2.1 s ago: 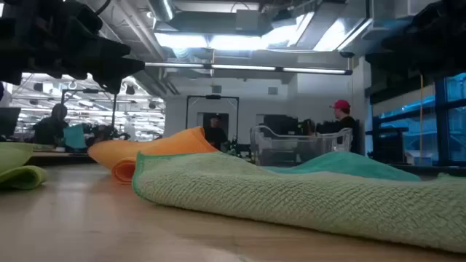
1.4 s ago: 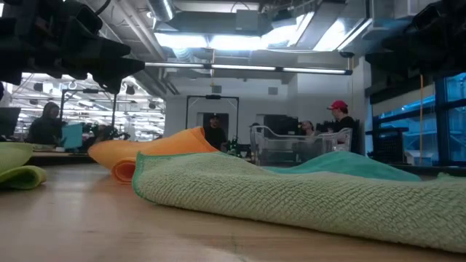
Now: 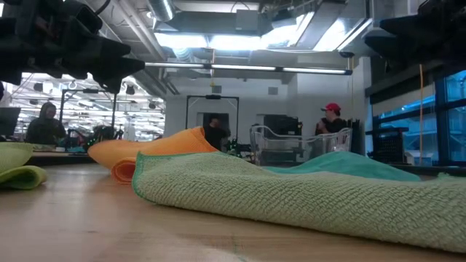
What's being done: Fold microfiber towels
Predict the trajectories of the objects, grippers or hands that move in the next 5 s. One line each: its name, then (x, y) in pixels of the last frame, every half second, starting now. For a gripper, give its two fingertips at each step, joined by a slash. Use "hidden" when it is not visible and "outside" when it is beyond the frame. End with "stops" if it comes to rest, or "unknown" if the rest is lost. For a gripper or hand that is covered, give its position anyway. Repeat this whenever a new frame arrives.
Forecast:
teal microfiber towel: (341, 169) (341, 169) (341, 169) (341, 169) (341, 169) (341, 169) (341, 169) (335, 160) (321, 138) (289, 106) (280, 88)
robot's left gripper: (144, 65)/(131, 52) (145, 62)/(133, 48) (147, 50)/(135, 34) (147, 48)/(135, 32) (147, 51)/(135, 35) (151, 56)/(143, 42) (152, 58)/(145, 44) (152, 58)/(145, 44) (151, 43)/(145, 27) (175, 21)/outside (182, 19)/(177, 1)
robot's right gripper: (382, 22)/(367, 38) (382, 21)/(367, 39) (352, 61)/(344, 78) (323, 114)/(324, 121) (407, 163)/(400, 167) (428, 196)/(419, 189) (417, 193)/(417, 191) (386, 157)/(386, 157) (322, 75)/(322, 75) (292, 0)/(292, 1) outside

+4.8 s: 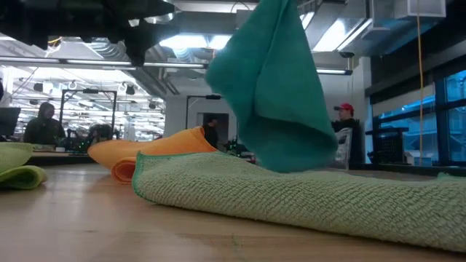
teal microfiber towel: (277, 87) (285, 89) (280, 88) (277, 89) (279, 88) (276, 87) (272, 86) (261, 84) (277, 89) (259, 79) (248, 74)
robot's left gripper: (181, 30)/(176, 11) (209, 19)/(207, 2) (239, 56)/(242, 46) (243, 71)/(249, 66) (243, 75)/(249, 70) (244, 83)/(251, 78) (246, 80)/(254, 73) (244, 77)/(252, 72) (245, 66)/(245, 66) (218, 31)/(218, 31) outside
robot's right gripper: outside outside outside outside outside outside outside outside outside (302, 11)/(302, 11) (316, 20)/(316, 20)

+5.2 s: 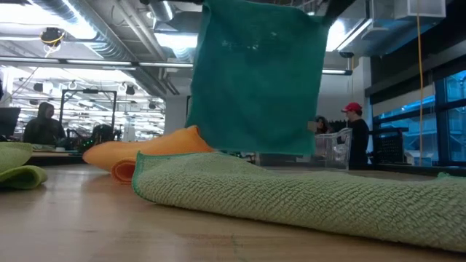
teal microfiber towel: (257, 79) (262, 84) (262, 85) (291, 87) (319, 88) (331, 95) (331, 106) (301, 131) (276, 137) (270, 141) (271, 142)
orange microfiber towel: (150, 154) (150, 154) (150, 154) (143, 156) (136, 158) stops
robot's left gripper: (204, 1)/(204, 1) (203, 12)/(203, 12) (205, 9)/(205, 9) outside outside outside (261, 1)/(261, 1) (237, 57)/(237, 57) (224, 76)/(224, 76) (224, 90)/(224, 90) (221, 88)/(221, 88)
robot's right gripper: (327, 26)/(327, 26) (328, 7)/(328, 7) (332, 7)/(331, 8) (366, 15)/(366, 15) (385, 18)/(385, 19) (428, 4)/(427, 4) (406, 61)/(406, 61) (339, 98)/(339, 98) (333, 111)/(333, 111) (333, 121)/(333, 121) (349, 124)/(349, 124)

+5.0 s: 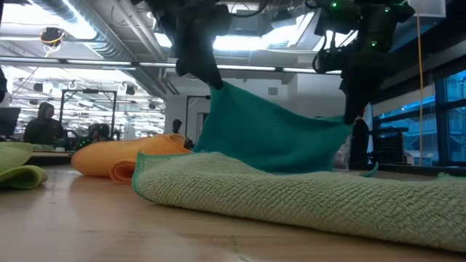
teal microfiber towel: (271, 142) (277, 147) (283, 153) (290, 159) (300, 170) (300, 170) (300, 170) (299, 170) stops
robot's left gripper: (221, 88)/(221, 88) (220, 107)/(220, 107) (222, 113)/(222, 113) (209, 127)/(212, 122) (208, 110)/(212, 107) (202, 141)/(205, 139) (196, 160)/(200, 159) (194, 160)/(195, 159) (195, 160)/(198, 157) (198, 167)/(200, 166) (198, 165)/(199, 165)
robot's right gripper: (349, 124)/(349, 124) (382, 154)/(382, 154) (381, 154)/(381, 154) (399, 153)/(394, 156) (367, 144)/(364, 144) (350, 155)/(348, 155) (344, 175)/(342, 174) stops

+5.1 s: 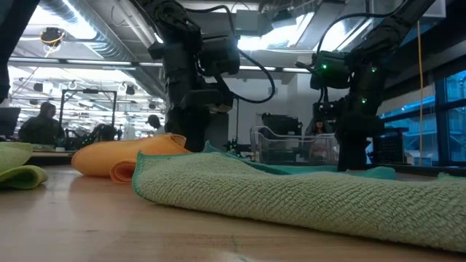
teal microfiber towel: (296, 169) (292, 167) (288, 168) (284, 168) (281, 168) (282, 168) (282, 167) (281, 161) (270, 134) (288, 114) (305, 95)
robot's left gripper: (199, 165)/(199, 165) (202, 151)/(202, 151) (190, 162)/(191, 162) (184, 144)/(186, 143) (184, 131)/(186, 130) (184, 131)/(186, 130) (186, 130)/(188, 130) (187, 130)/(188, 130) (188, 130)/(190, 129) (213, 103)/(215, 102) (246, 40)/(248, 38)
robot's right gripper: (341, 173)/(341, 173) (332, 163)/(332, 163) (327, 161)/(327, 160) (326, 144)/(324, 144) (318, 154)/(307, 154) (266, 167)/(258, 159) (229, 181)/(229, 168) (232, 171)/(232, 167) (252, 87)/(252, 87) (296, 28)/(296, 28) (301, 32)/(301, 32)

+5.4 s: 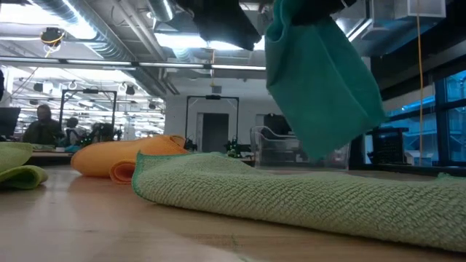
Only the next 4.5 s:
teal microfiber towel: (320, 79) (317, 76) (315, 74) (312, 74) (308, 75) (311, 77) (317, 79) (304, 85) (279, 94) (255, 103)
robot's left gripper: (255, 49)/(259, 42) (264, 45)/(271, 41) (261, 44)/(269, 45) (266, 49)/(276, 52) (256, 39)/(269, 42) (247, 29)/(260, 34) (245, 25)/(258, 32) (252, 22)/(259, 27) (255, 21)/(255, 21) (257, 21)/(257, 21)
robot's right gripper: (293, 22)/(293, 22) (289, 15)/(289, 15) (289, 14)/(289, 14) (286, 9)/(286, 9) (288, 13)/(288, 13) (290, 16)/(290, 16) (292, 20)/(292, 20) (293, 21)/(293, 21) (293, 21)/(293, 22) (294, 15)/(293, 17)

